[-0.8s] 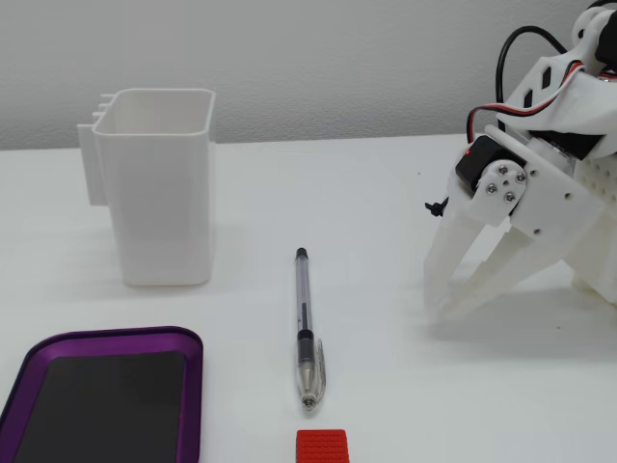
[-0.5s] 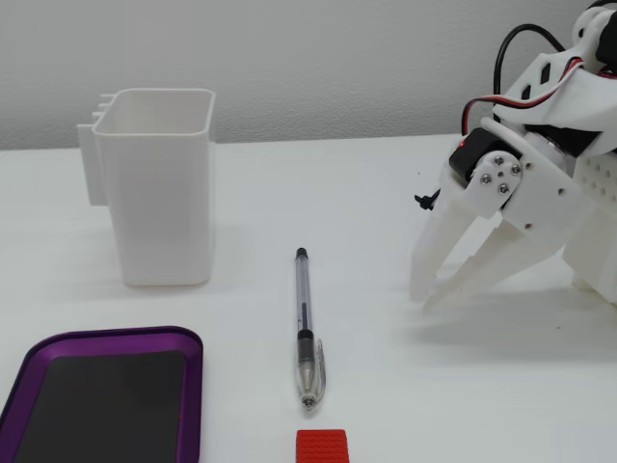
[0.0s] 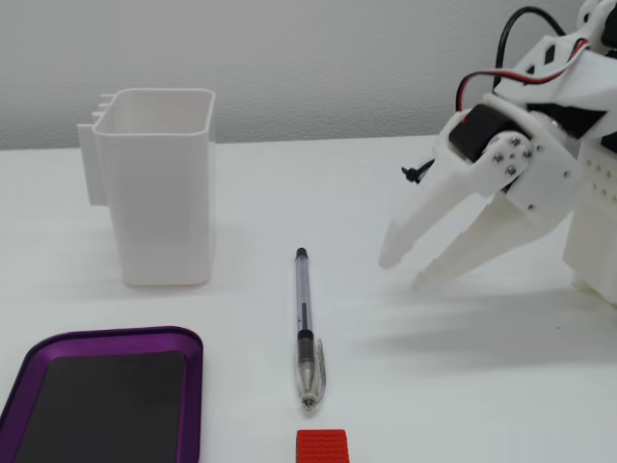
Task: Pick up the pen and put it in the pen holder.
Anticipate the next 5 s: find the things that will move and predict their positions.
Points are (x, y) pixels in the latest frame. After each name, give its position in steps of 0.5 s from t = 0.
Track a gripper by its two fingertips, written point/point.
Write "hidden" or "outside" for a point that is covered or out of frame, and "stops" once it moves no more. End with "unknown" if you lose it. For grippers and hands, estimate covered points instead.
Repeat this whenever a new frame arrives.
clear ballpoint pen: (307, 330) (307, 330) (307, 330) (309, 330) (320, 330) (329, 281) (331, 208) hidden (154, 2) (121, 10) (125, 69)
white robot gripper: (385, 266)/(415, 288) (304, 263)/(374, 271) (272, 302)/(356, 311) (257, 335)/(340, 343) (304, 339)/(338, 342) (315, 290)/(349, 294) (318, 213)/(351, 224) outside outside outside outside

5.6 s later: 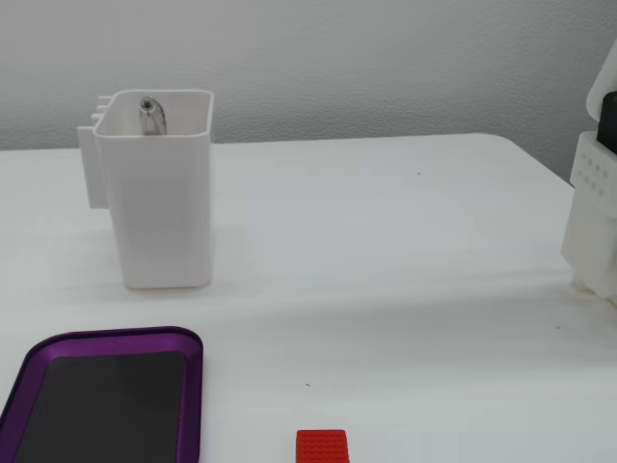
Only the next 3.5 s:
white robot gripper: outside outside outside (397, 296)/(425, 321) (410, 302)/(426, 319) (418, 306)/(427, 318) stops

